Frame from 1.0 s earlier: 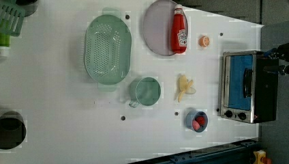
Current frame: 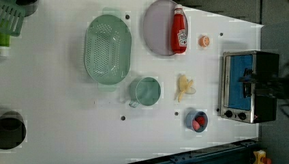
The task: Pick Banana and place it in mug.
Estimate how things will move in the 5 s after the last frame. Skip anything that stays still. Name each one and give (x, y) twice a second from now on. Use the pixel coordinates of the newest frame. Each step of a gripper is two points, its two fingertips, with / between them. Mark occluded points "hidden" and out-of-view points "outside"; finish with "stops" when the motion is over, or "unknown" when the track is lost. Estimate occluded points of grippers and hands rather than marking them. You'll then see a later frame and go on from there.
peeled yellow toy banana: (185, 87) (185, 87) (185, 87) (185, 88) (187, 89) (203, 86) (252, 77) (234, 85) (192, 92) (158, 95) (145, 91)
black robot gripper: (239, 79)/(251, 80) (207, 82)/(217, 81) (185, 84)/(192, 83) (182, 87)/(187, 87) (184, 88)/(188, 89) (201, 86)/(204, 87) (251, 76)/(255, 78) (232, 84)/(237, 85) (190, 91)/(194, 92) (157, 92)/(161, 93) (147, 91)/(151, 92)

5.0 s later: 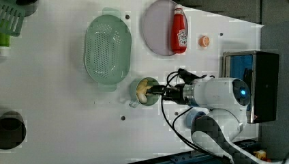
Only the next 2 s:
black robot gripper: (147, 91)/(150, 92) (156, 82)/(163, 83) outside outside outside

